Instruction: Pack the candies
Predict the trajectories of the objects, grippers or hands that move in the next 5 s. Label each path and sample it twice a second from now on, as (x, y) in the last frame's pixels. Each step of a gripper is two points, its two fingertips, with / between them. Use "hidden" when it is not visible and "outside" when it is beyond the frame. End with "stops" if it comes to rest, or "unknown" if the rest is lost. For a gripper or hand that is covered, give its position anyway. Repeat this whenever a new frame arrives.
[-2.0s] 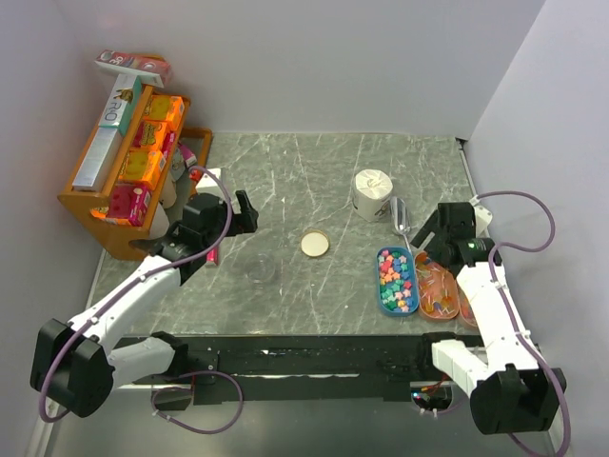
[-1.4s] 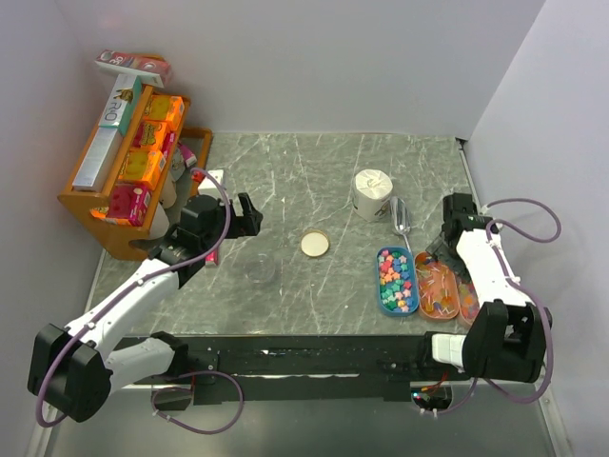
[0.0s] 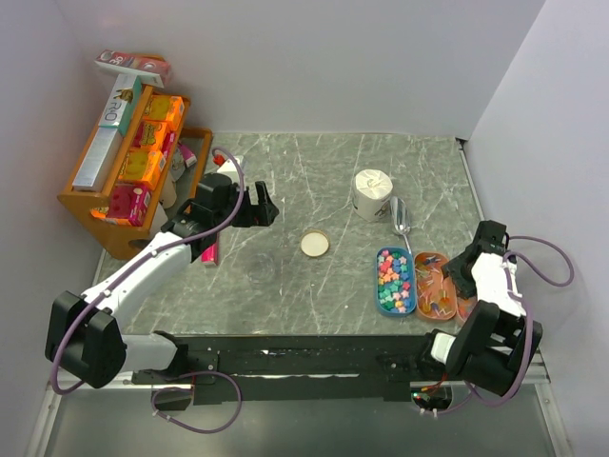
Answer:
blue tray of star candies: (395, 281) (383, 279) (361, 270) (347, 267) (325, 263) (311, 260) (304, 259) stops
orange tray of lollipops: (435, 286) (424, 282) (405, 272) (386, 268) (363, 260) (349, 253) (343, 248) stops
pink tray of gummy candies: (471, 293) (461, 294) (443, 290) (425, 279) (400, 263) (387, 253) (380, 248) (380, 248) (380, 248) (381, 250) (383, 257)
metal scoop: (402, 222) (401, 222) (398, 221) (396, 220) hidden hidden hidden (393, 206) (395, 206) (394, 205) (396, 198)
round gold jar lid: (315, 244) (315, 244) (315, 244) (315, 244) (294, 242) (280, 242) (273, 242) stops
robot's left gripper: (249, 210)/(277, 211) (249, 210)/(277, 211) (245, 215)/(274, 215) stops
robot's right gripper: (446, 278)/(457, 293) (440, 282)/(445, 288) (420, 279)/(421, 280) (403, 272)/(404, 272) (378, 259)/(379, 259) (359, 246)/(359, 246) (356, 237)/(373, 241) (397, 216)/(418, 231) (394, 194)/(414, 211) (402, 216)/(402, 216) (416, 194)/(416, 194)

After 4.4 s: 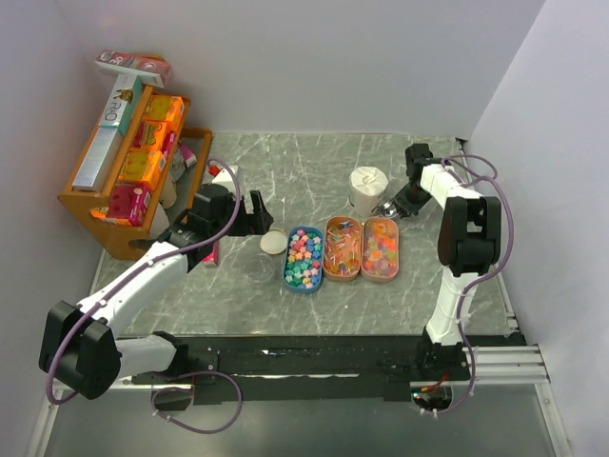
metal scoop: (393, 207) (401, 196) (366, 214) (332, 268) (323, 281) (326, 278) (328, 257) (330, 237) (329, 237) (329, 239) (317, 270)
robot's left gripper: (243, 219)/(272, 219) (243, 219)/(272, 219) (255, 203)/(282, 206) (287, 225)/(302, 234) (306, 253)/(314, 259) (320, 258)/(320, 258) (327, 241)/(327, 241) (317, 221)/(317, 220) (315, 223)/(315, 223) (307, 223)/(319, 216) (283, 194)/(307, 191)
robot's right gripper: (401, 216)/(402, 217) (413, 200)/(413, 200) (393, 196)/(393, 196) (333, 266)/(333, 266) (321, 276)/(321, 276) (332, 275)/(332, 275) (338, 259)/(366, 246) (342, 260)/(358, 252) (343, 259)/(344, 259) (342, 261)/(342, 261) (332, 290)/(333, 290)

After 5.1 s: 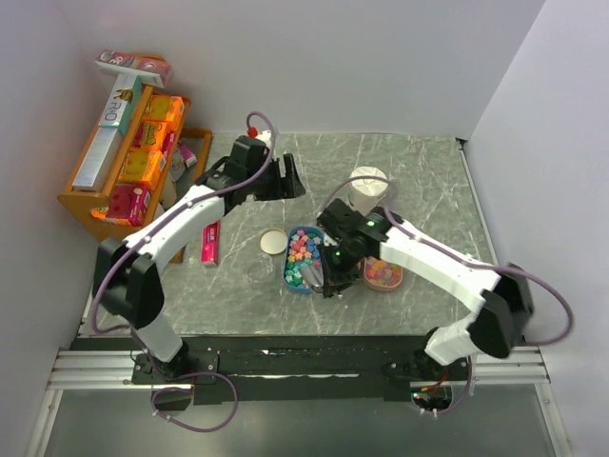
metal scoop: (315, 277) (300, 279) (305, 282) (306, 279) (305, 272) (306, 263) (307, 256) (308, 252) (310, 255) (316, 264) (317, 276)
robot's left gripper: (280, 194)/(304, 192) (281, 211)/(302, 211) (280, 220)/(299, 220) (280, 225)/(298, 225) (281, 226)/(298, 226) (285, 228)/(299, 227) (287, 230)/(299, 229) (286, 230)/(300, 229) (285, 230)/(299, 229) (285, 224)/(301, 224) (284, 223)/(301, 221)
robot's right gripper: (326, 294)/(327, 294) (306, 289)/(306, 289) (311, 295)/(311, 295) (306, 289)/(307, 289) (304, 285)/(305, 285) (304, 278)/(305, 278) (307, 273)/(307, 273) (310, 274)/(310, 273) (314, 278)/(315, 277) (324, 281)/(325, 281) (326, 297)/(327, 297)

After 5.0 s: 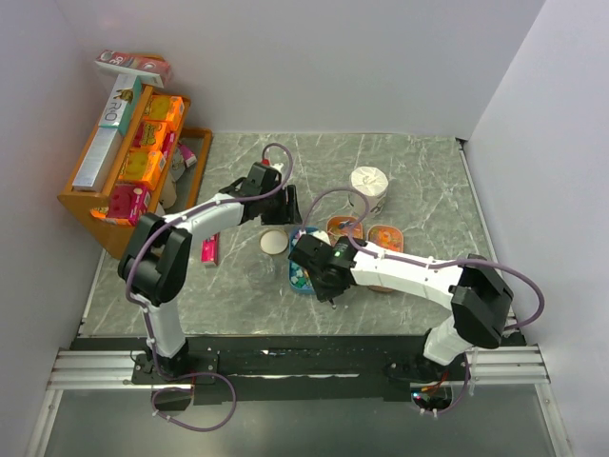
metal scoop: (317, 276) (321, 276) (326, 271) (327, 264) (294, 271) (273, 290) (272, 289) (271, 287) (273, 284) stops
robot's left gripper: (284, 223)/(301, 222) (266, 221)/(286, 217) (245, 231)/(264, 223) (241, 226)/(261, 218) (229, 249)/(250, 239) (231, 263)/(251, 251) (237, 262)/(254, 250) (240, 264)/(258, 252) stops
robot's right gripper: (326, 297)/(327, 296) (330, 300)/(331, 300) (334, 294)/(334, 294) (341, 292)/(342, 292) (314, 294)/(315, 293) (293, 306)/(293, 306) (286, 311)/(287, 311) (288, 303)/(289, 302) stops

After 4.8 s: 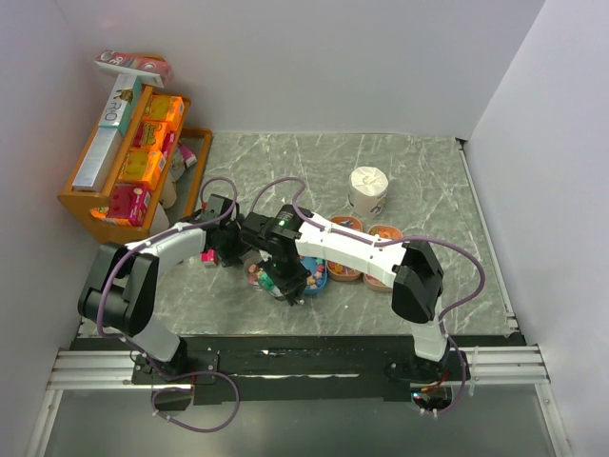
metal scoop: (272, 284) (279, 281) (287, 278) (300, 268) (308, 264) (306, 272) (310, 270) (312, 262) (314, 257) (314, 251) (314, 248)
robot's left gripper: (242, 261)/(260, 250) (241, 261)/(260, 249) (239, 255)/(259, 243) (239, 243)/(261, 230) (250, 223)/(276, 213) (252, 232)/(278, 224) (252, 228)/(279, 220) (251, 230)/(278, 222) (250, 232)/(278, 224) stops
robot's right gripper: (292, 302)/(293, 302) (291, 300)/(292, 300) (300, 290)/(301, 290) (314, 282)/(315, 282) (321, 284)/(321, 284) (315, 291)/(316, 291) (316, 290)/(317, 290) (318, 284)/(318, 284) (318, 278)/(318, 278) (321, 274)/(322, 273) (323, 273)/(323, 272)

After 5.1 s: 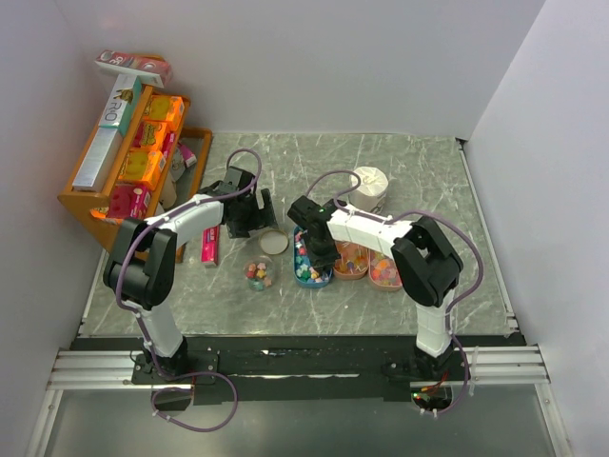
metal scoop: (314, 248) (315, 252) (308, 257) (274, 272) (267, 284) (267, 283) (268, 280) (271, 290) (270, 291) (277, 294) (275, 290)
robot's right gripper: (323, 272)/(323, 272) (325, 272)/(326, 272) (319, 277)/(320, 277) (288, 297)/(289, 296) (283, 306)/(283, 305) (282, 304)/(282, 304) (282, 303)/(283, 303) (288, 312)/(289, 312) (284, 310)/(285, 310) (292, 314)/(292, 314) (286, 310)/(287, 310)

